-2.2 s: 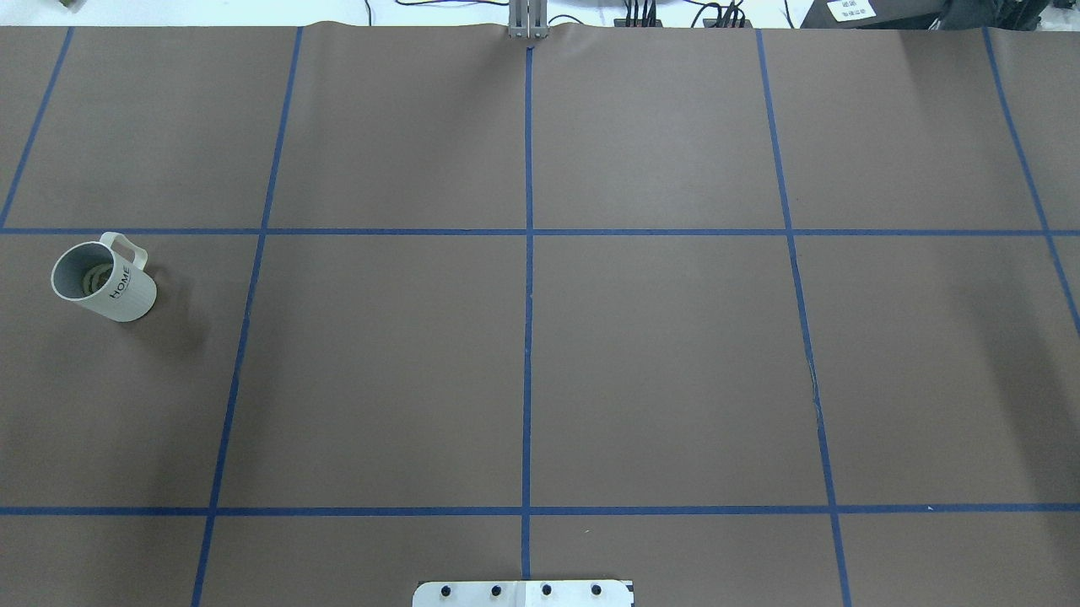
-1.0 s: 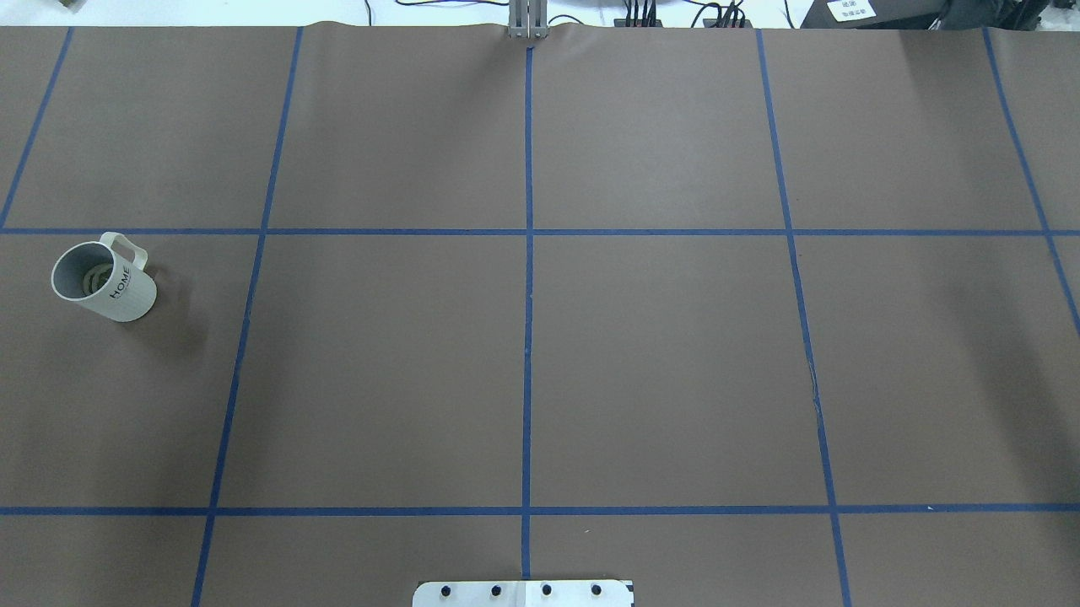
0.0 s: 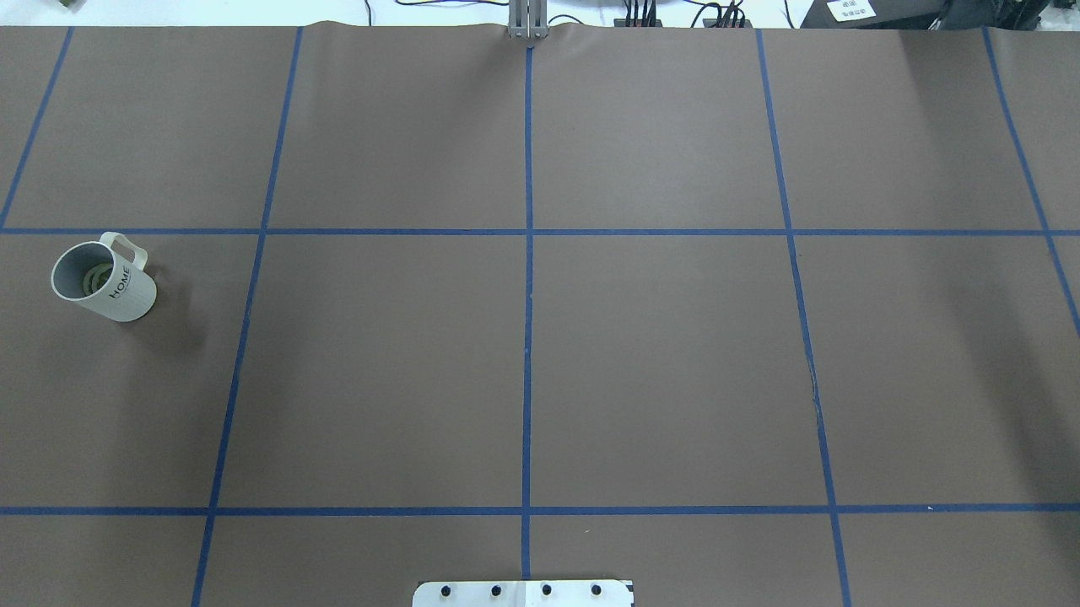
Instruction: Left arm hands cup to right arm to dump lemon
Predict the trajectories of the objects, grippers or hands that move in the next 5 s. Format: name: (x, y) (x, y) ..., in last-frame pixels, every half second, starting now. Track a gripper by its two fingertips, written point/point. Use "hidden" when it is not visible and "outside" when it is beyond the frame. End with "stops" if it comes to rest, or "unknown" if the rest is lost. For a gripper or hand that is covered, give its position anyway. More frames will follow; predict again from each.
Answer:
white mug: (106, 282) (106, 282) (106, 282) (109, 282) (115, 280) (139, 259) (198, 207) (300, 174) (395, 159) (487, 144) (514, 125)
lemon slice: (98, 280) (98, 280) (98, 280) (100, 280) (106, 279) (129, 259) (186, 207) hidden hidden hidden hidden
robot's left gripper: outside outside (17, 249)/(78, 256) (54, 264)/(93, 270) (75, 271)/(77, 271) (92, 258)/(94, 258) (152, 204)/(154, 204) (252, 172)/(254, 171) (381, 171)/(383, 170) (442, 150)/(444, 149) (469, 136)/(471, 134)
robot's right gripper: outside outside outside outside outside outside outside (1009, 142)/(1055, 96) (876, 135)/(917, 82) (727, 145)/(767, 88) (614, 169)/(660, 109)

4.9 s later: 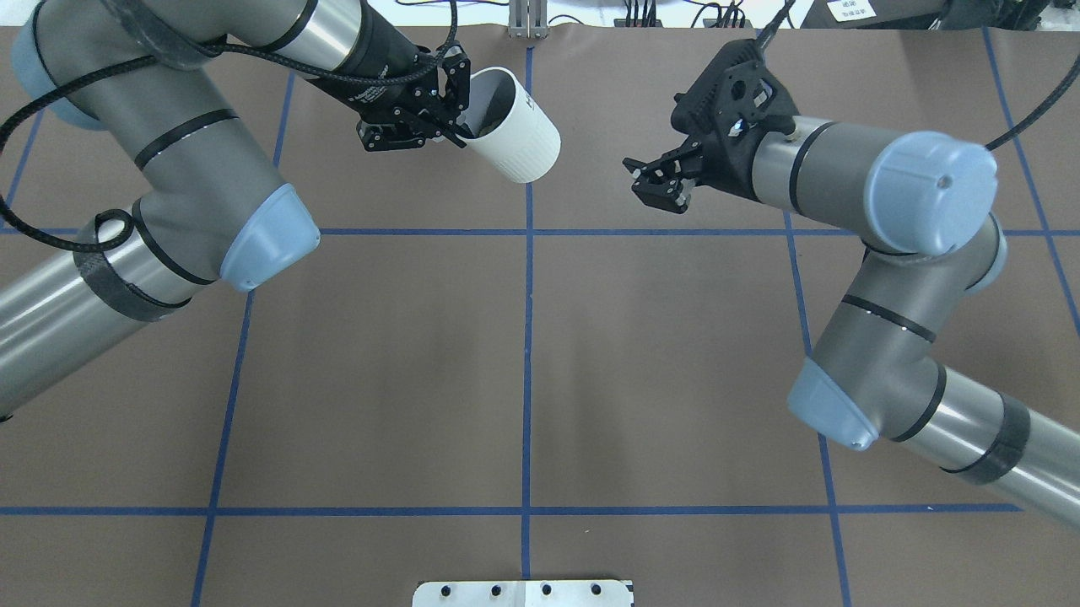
white mug: (511, 126) (525, 120) (540, 130) (554, 144) (567, 154) (577, 161) (581, 162) (582, 163) (582, 163) (582, 162) (650, 121)
robot's left gripper: (463, 138)/(466, 137) (481, 133)/(483, 131) (489, 141)/(491, 139) (508, 161)/(510, 159) (523, 175)/(525, 173) (528, 180)/(530, 178) (536, 178)/(538, 176) (537, 178)/(539, 176) (520, 187)/(553, 163) (443, 171)/(511, 122) (306, 140)/(369, 103)
robot's right gripper: (628, 164)/(674, 105) (570, 189)/(620, 129) (552, 203)/(602, 143) (550, 204)/(601, 144) (551, 201)/(602, 141) (551, 200)/(603, 140) (551, 202)/(604, 142) (550, 203)/(603, 144) (551, 202)/(600, 147) (558, 199)/(607, 145) (615, 159)/(671, 115)

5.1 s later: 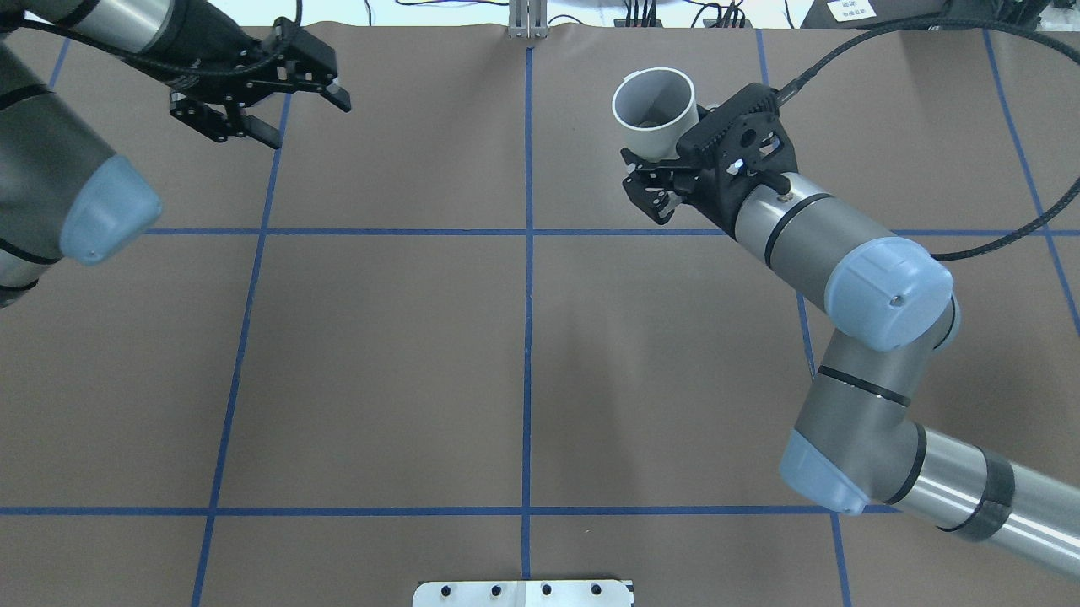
white mug: (658, 116) (792, 123) (926, 130) (1042, 161) (1078, 216) hidden hidden hidden hidden hidden hidden
robot's left gripper: (288, 139)/(351, 105) (125, 143)/(187, 134) outside/(2, 151) outside outside outside outside outside outside outside outside
robot's right gripper: (627, 153)/(683, 110) (730, 121)/(793, 86) (861, 120)/(926, 99) (1025, 165)/outside outside outside outside outside outside outside outside

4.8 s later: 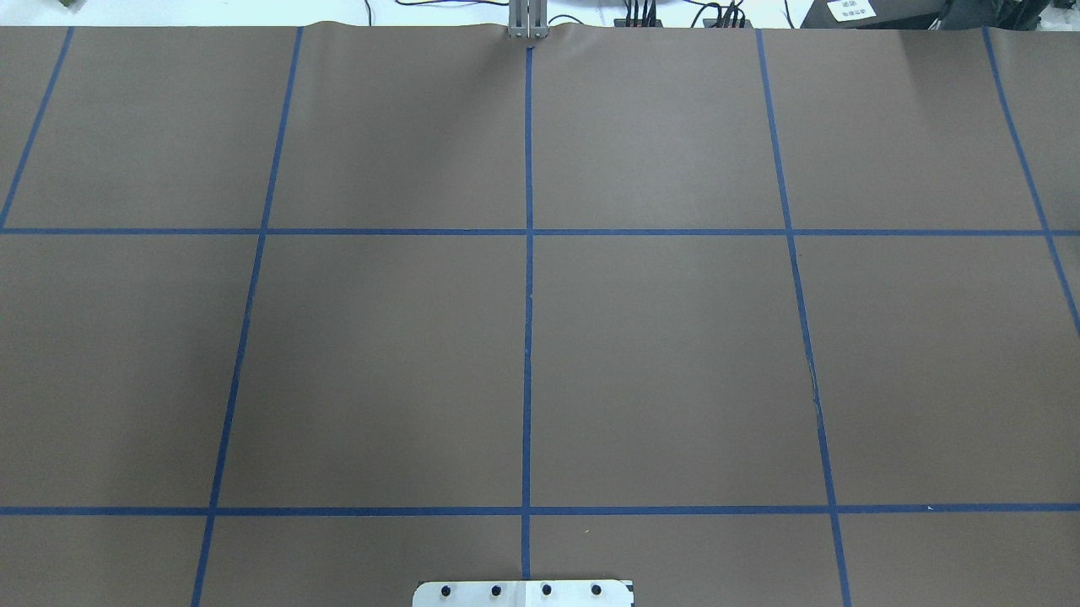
white mug: hidden hidden hidden hidden hidden hidden hidden hidden (1016, 66) (945, 71) (809, 82)
robot's left gripper: outside outside outside outside outside outside outside outside outside outside/(39, 87) (142, 110)/(205, 103)
robot's right gripper: outside outside outside outside outside outside outside outside (1073, 86)/outside (881, 85)/(927, 57) (702, 112)/(750, 78)

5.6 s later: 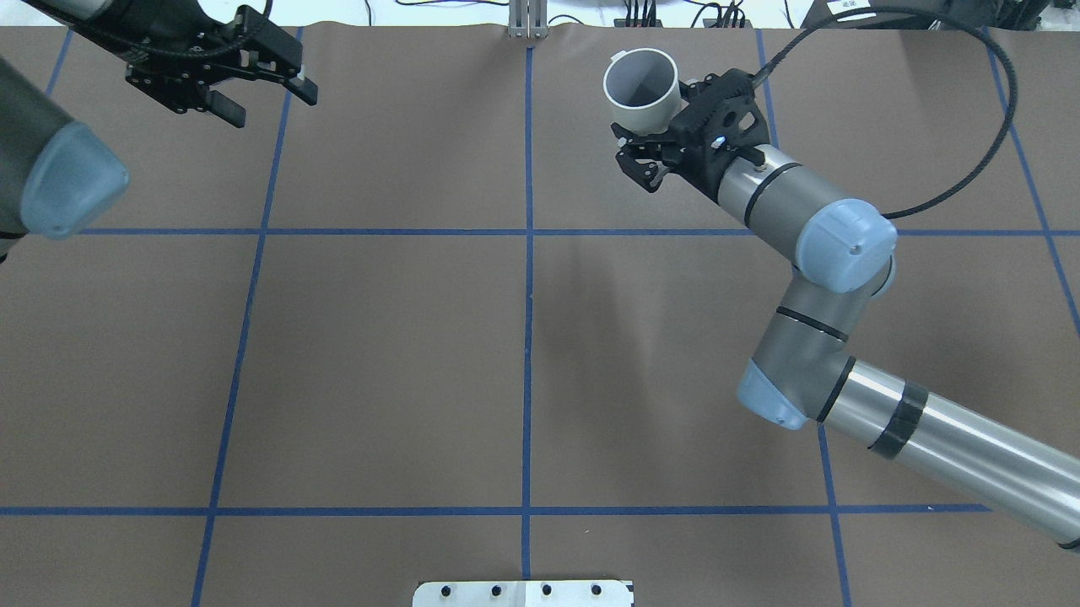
white mug: (645, 94) (567, 89) (548, 89) (528, 98) (518, 105) (518, 105) (518, 105) (524, 105) (530, 105) (527, 104) (520, 100)
robot's left gripper: (264, 121)/(330, 99) (337, 124)/(406, 91) (396, 124)/(463, 88) (423, 119)/(486, 77) (454, 123)/(506, 85) (465, 124)/(504, 96) (482, 115)/(487, 112) (482, 115)/(486, 112) (480, 114)/(484, 112) (478, 114)/(481, 111) (471, 104)/(474, 101)
robot's right gripper: (599, 126)/(648, 84) (544, 124)/(594, 81) (525, 123)/(577, 81) (506, 133)/(559, 92) (497, 137)/(551, 97) (495, 137)/(550, 96) (497, 137)/(552, 96) (498, 143)/(560, 97) (510, 145)/(574, 98) (511, 158)/(576, 112) (528, 187)/(595, 140)

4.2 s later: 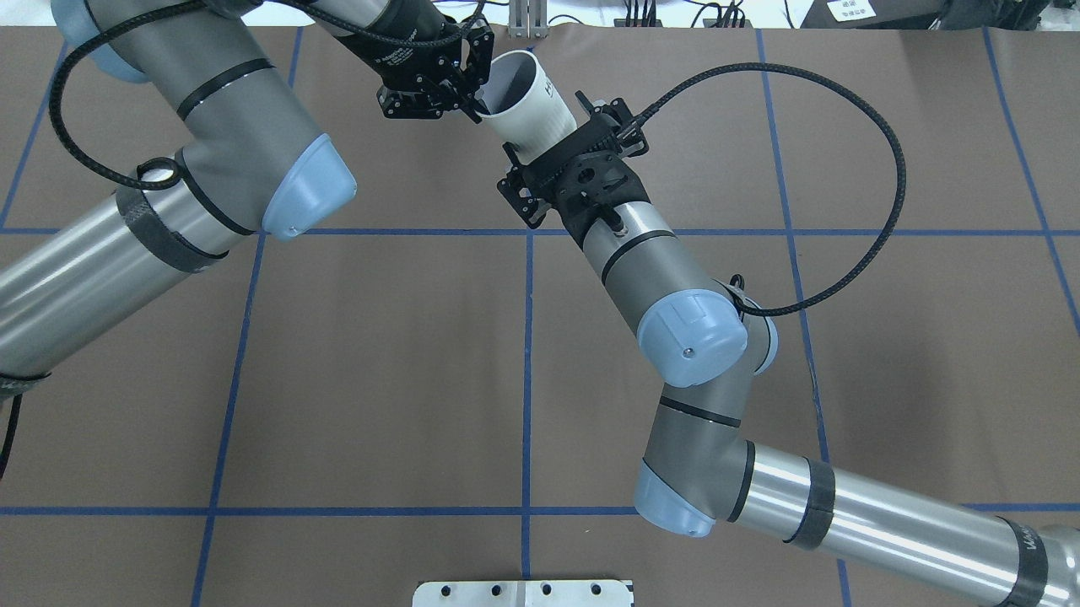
white mug: (530, 106) (524, 103) (516, 96) (496, 86) (420, 113) (324, 156) (228, 198) (163, 240) (119, 273) (115, 285) (115, 285)
robot's left gripper: (479, 115)/(482, 112) (477, 111)/(480, 109) (466, 96)/(469, 93) (448, 85)/(451, 82) (385, 101)/(388, 99) (255, 156)/(258, 155) (140, 217)/(143, 216) (86, 252)/(90, 252) (76, 258)/(84, 259) (66, 255)/(94, 258) outside/(29, 229)
robot's right gripper: (512, 147)/(577, 100) (510, 173)/(575, 128) (543, 190)/(612, 142) (571, 177)/(643, 136) (617, 139)/(687, 108) (667, 109)/(736, 84) (731, 95)/(799, 77) (809, 88)/(877, 70) (843, 95)/(911, 76) (879, 93)/(947, 74) (980, 104)/(1048, 82)

